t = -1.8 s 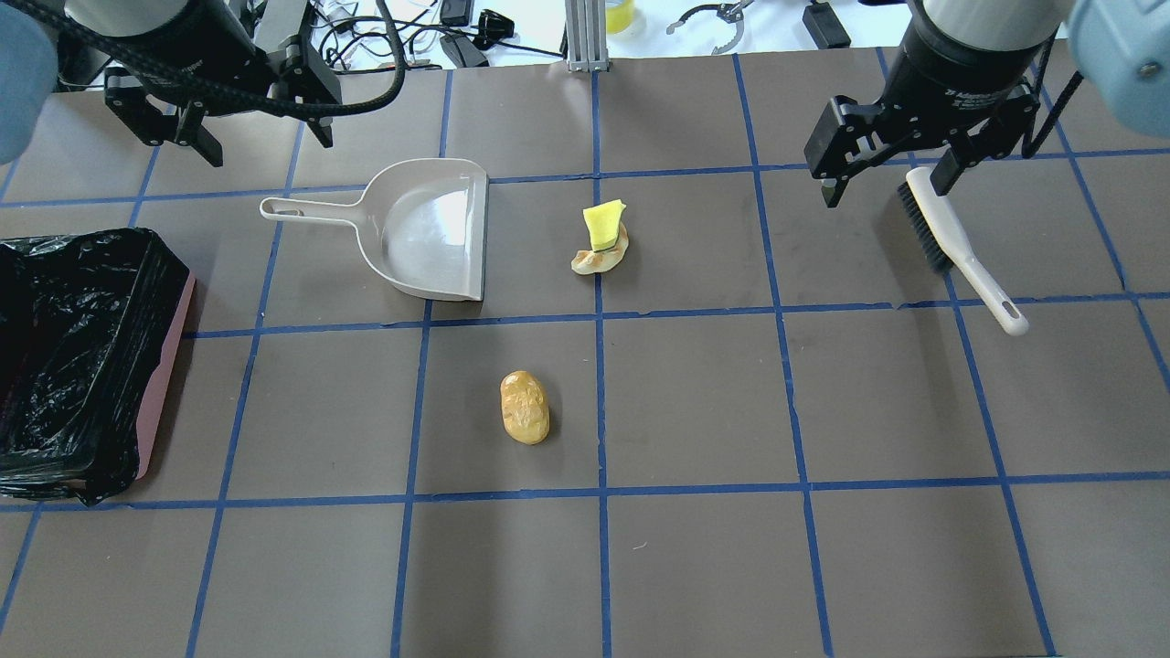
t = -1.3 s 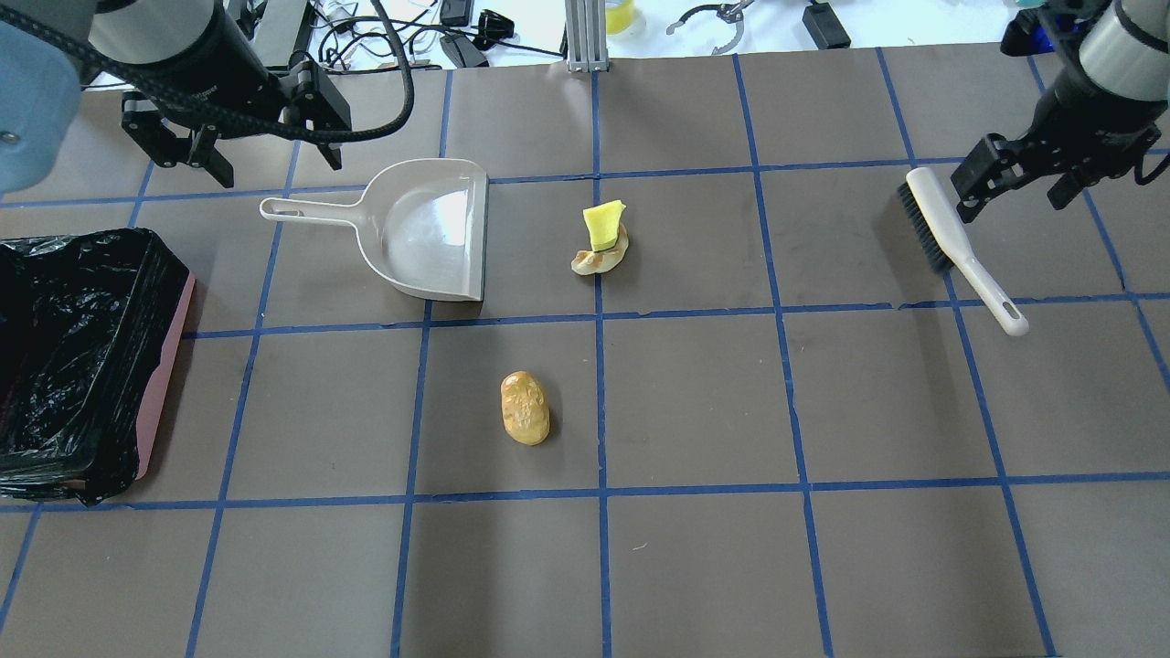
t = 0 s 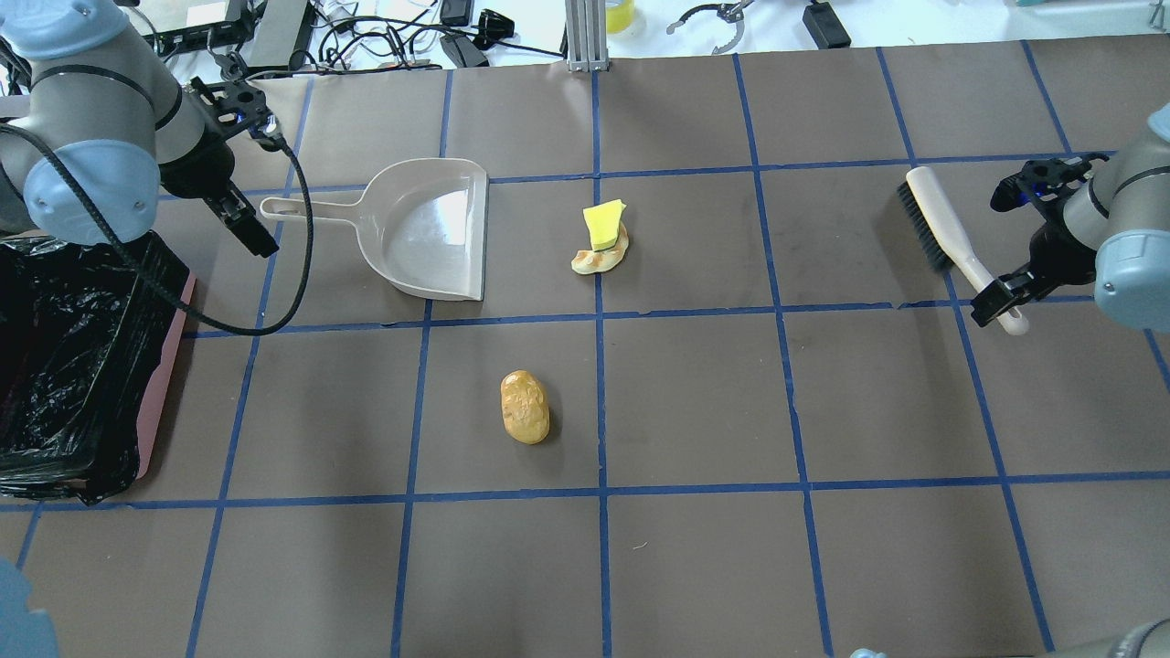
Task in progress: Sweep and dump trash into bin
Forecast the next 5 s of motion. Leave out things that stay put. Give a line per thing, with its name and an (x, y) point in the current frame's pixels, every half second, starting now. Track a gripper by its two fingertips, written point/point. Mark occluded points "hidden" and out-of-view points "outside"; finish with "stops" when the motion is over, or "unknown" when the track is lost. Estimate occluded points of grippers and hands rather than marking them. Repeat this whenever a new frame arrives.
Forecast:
white hand brush with black bristles: (952, 243) (952, 243) (952, 243) (946, 244) (936, 242) (909, 206) (821, 201) (734, 222) (665, 253) (628, 261) (575, 256)
yellow and green sponge: (603, 223) (603, 223) (603, 223) (603, 223) (603, 223) (603, 223) (603, 223) (603, 223) (603, 223) (592, 224) (544, 222)
curved bread piece: (601, 254) (601, 254) (601, 254) (601, 254) (601, 254) (601, 254) (601, 254) (601, 254) (601, 254) (595, 256) (554, 254)
robot's left gripper: (237, 204)/(274, 251) (275, 200)/(277, 256) (304, 188)/(299, 244) (311, 196)/(307, 250) (312, 197)/(308, 244) (315, 208)/(314, 228) stops
robot's right gripper: (976, 321)/(1028, 298) (973, 314)/(1022, 293) (972, 314)/(1012, 296) (981, 311)/(1000, 302) (981, 305)/(999, 298) (945, 272)/(964, 266) (837, 265)/(858, 262) (731, 281)/(753, 281) (652, 318)/(673, 319) (624, 328)/(644, 329) (569, 320)/(588, 322)

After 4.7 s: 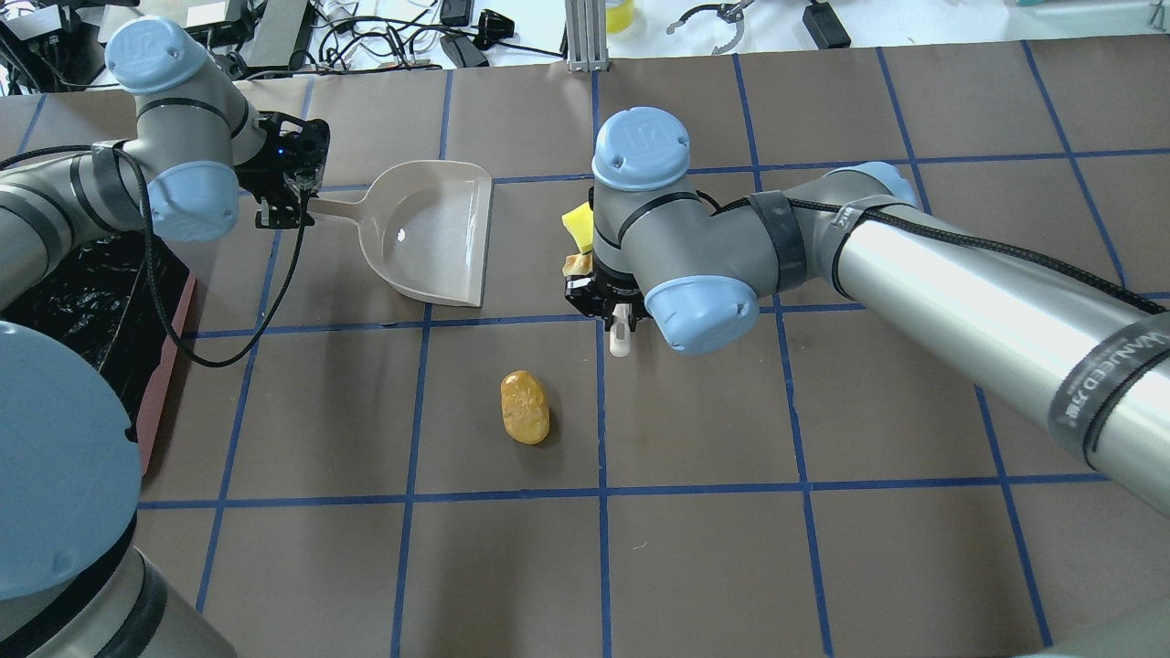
beige dustpan: (408, 228) (407, 227) (406, 227) (405, 226) (403, 225) (402, 225) (400, 225) (398, 240) (402, 294) (398, 344) (398, 362)
white hand brush with black bristles: (614, 261) (548, 253) (508, 250) (476, 251) (452, 255) (449, 257) (489, 252) (565, 309) (613, 403) (574, 444) (555, 449)
yellow and green sponge: (583, 225) (519, 217) hidden hidden hidden (448, 186) hidden (433, 205) (441, 254) (441, 304) (442, 322)
curved bread piece: (590, 258) hidden hidden hidden hidden hidden hidden (439, 237) (447, 289) (444, 339) (446, 356)
robot's left gripper: (316, 203)/(312, 223) (314, 201)/(311, 221) (313, 199)/(310, 219) (313, 198)/(309, 218) (311, 196)/(307, 217) (309, 194)/(305, 215) (308, 195)/(304, 215) (303, 201)/(299, 222) (306, 267)/(301, 289) (298, 315)/(291, 339) (300, 331)/(293, 355)
robot's right gripper: (605, 326)/(625, 327) (539, 315)/(559, 318) (498, 315)/(517, 318) (458, 310)/(477, 315) (417, 317)/(436, 324) (415, 323)/(434, 330) (481, 319)/(502, 323) (555, 387)/(578, 391) (598, 484)/(624, 486) (559, 535)/(585, 536) (539, 531)/(564, 532)

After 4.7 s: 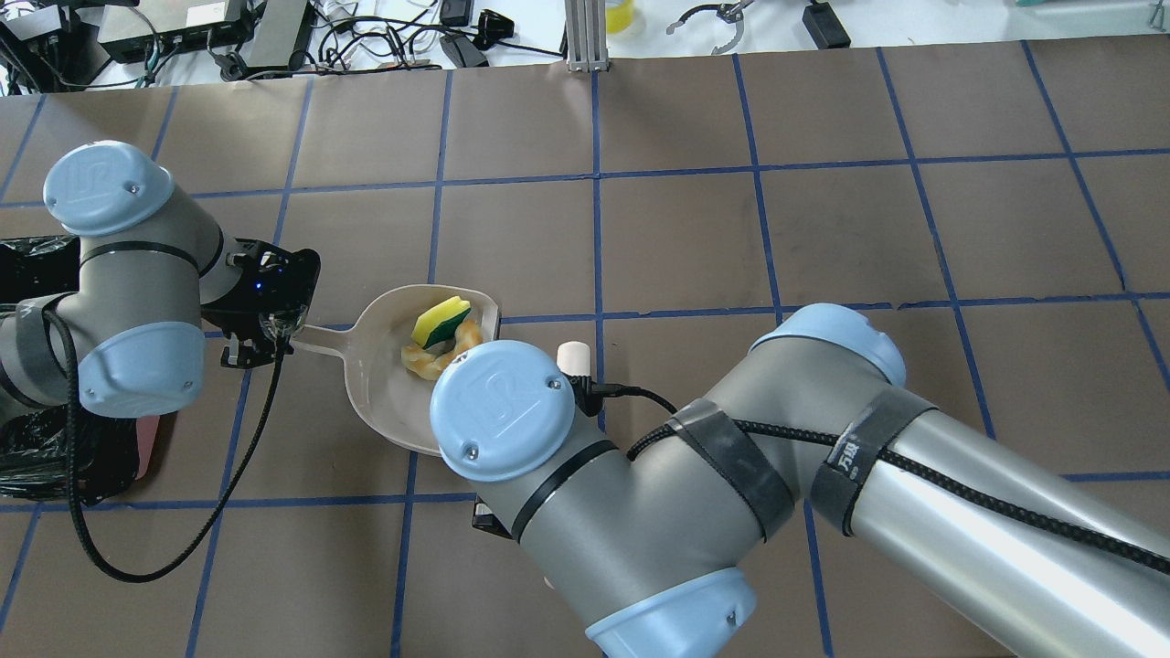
beige dustpan: (397, 362) (400, 363) (403, 364) (401, 360) (395, 353) (393, 353) (395, 353) (394, 349) (376, 328) (291, 271) (199, 259)
white hand brush with black bristles: (563, 455) (547, 443) (530, 431) (508, 418) (465, 416) (431, 406) (428, 411) (458, 402) (516, 370) (629, 273) (723, 217)
yellow and green sponge: (441, 322) (444, 323) (447, 323) (448, 317) (439, 305) (423, 302) (422, 302) (423, 297) (409, 274) (313, 223) hidden
curved bread piece: (444, 356) (448, 356) (451, 355) hidden (449, 336) (421, 329) (420, 329) (420, 325) hidden (283, 223) hidden
robot's left gripper: (299, 327)/(292, 351) (303, 332)/(296, 356) (309, 334)/(303, 358) (307, 329)/(301, 353) (300, 319)/(295, 343) (300, 318)/(294, 342) (301, 318)/(296, 342) (303, 317)/(298, 341) (298, 295)/(294, 319) (212, 250)/(208, 274) (59, 261)/(59, 287)
robot's right gripper: (547, 537)/(573, 538) (529, 521)/(554, 522) (513, 502)/(536, 504) (481, 486)/(503, 491) (427, 481)/(449, 487) (395, 474)/(418, 479) (390, 479)/(413, 484) (436, 470)/(459, 472) (496, 441)/(520, 442) (607, 345)/(631, 344) (774, 266)/(797, 263)

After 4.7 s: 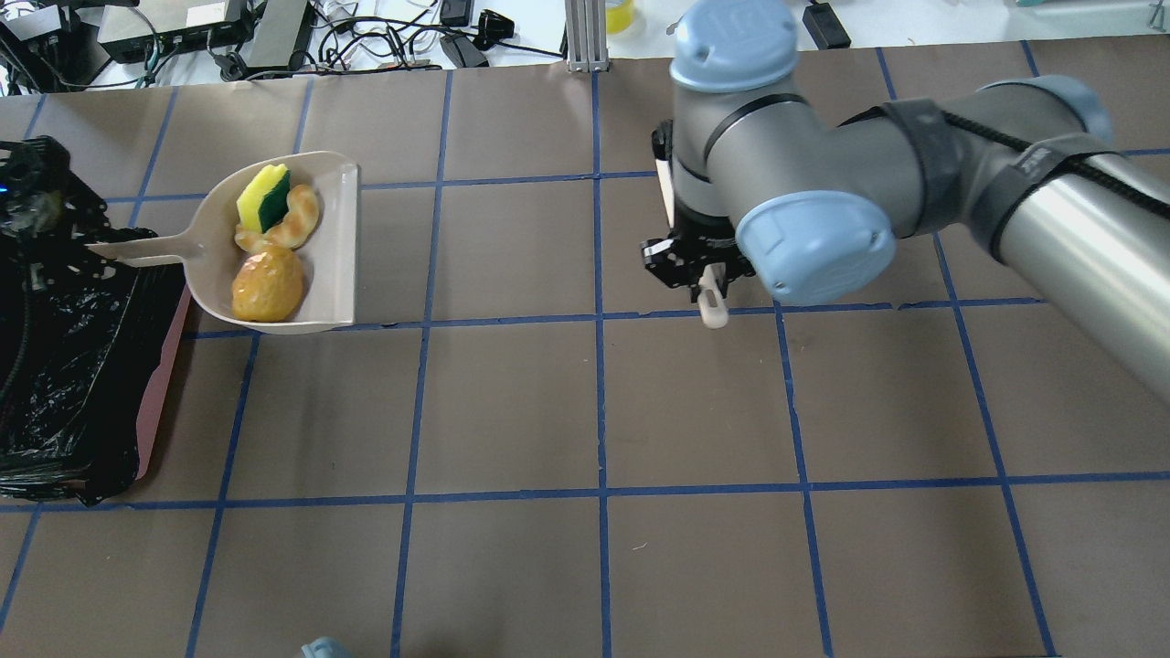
beige dustpan: (249, 243) (150, 274) (52, 306) (2, 322) hidden (11, 155) (117, 160) (271, 168) (375, 188) (399, 213) (410, 221)
white hand brush with black bristles: (686, 225) (759, 210) (832, 194) (889, 178) (913, 168) (915, 168) (926, 177) (941, 190) (949, 207) (946, 225) (941, 239)
yellow and green sponge: (265, 197) hidden hidden hidden hidden (110, 298) stops
curved bread piece: (283, 223) hidden hidden hidden (22, 321) (78, 348) (95, 356) (95, 356) (95, 356) hidden hidden
yellow-brown potato: (267, 285) hidden hidden hidden (54, 422) (63, 421) (66, 420) (66, 420) hidden hidden hidden
robot's left gripper: (142, 249)/(141, 274) outside outside outside outside outside outside (197, 112)/(194, 136) (287, 168)/(283, 188) (310, 192)/(305, 212) (325, 197)/(320, 216)
robot's right gripper: (688, 299)/(711, 296) (839, 246)/(862, 242) (889, 249)/(911, 244) (918, 239)/(940, 235) (945, 230)/(966, 225) (946, 231)/(967, 226) (950, 231)/(971, 228) (956, 240)/(976, 239) (966, 268)/(987, 268) (963, 283)/(984, 283) (959, 298)/(980, 298)

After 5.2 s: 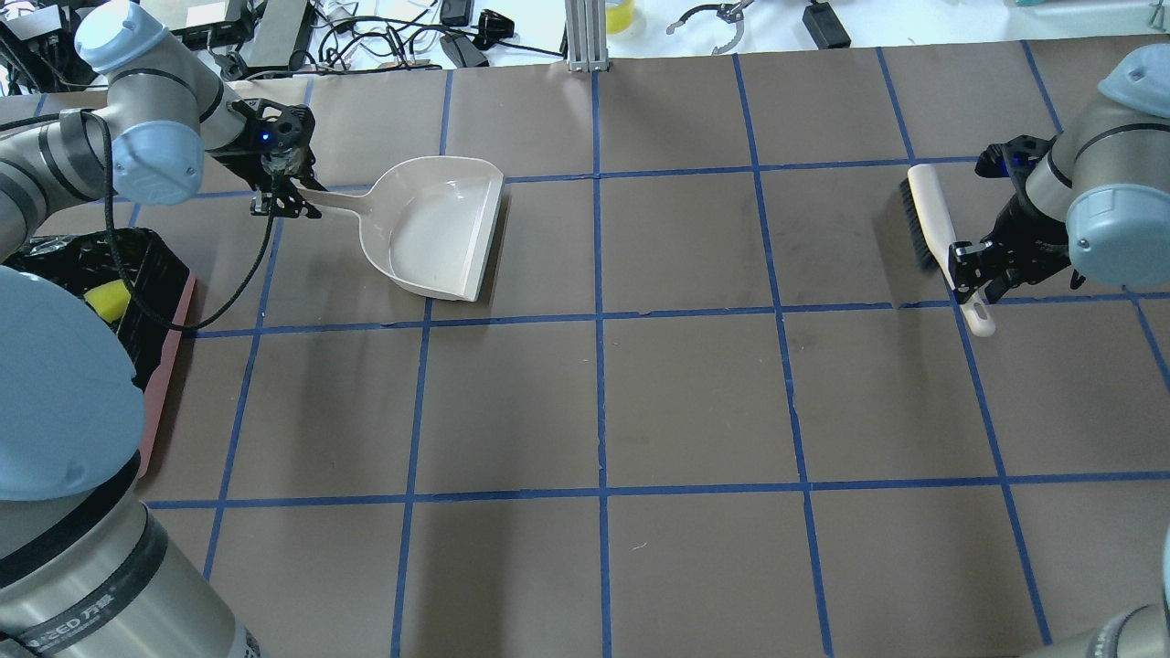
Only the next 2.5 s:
robot's left gripper: (326, 197)/(320, 217) (326, 198)/(321, 219) (311, 173)/(308, 216) (247, 152)/(271, 195) (213, 162)/(270, 206) (258, 203)/(347, 213)
robot's right gripper: (958, 300)/(983, 300) (951, 279)/(1021, 277) (950, 221)/(1030, 223) (870, 211)/(968, 217) (875, 239)/(985, 245) (844, 209)/(950, 212)

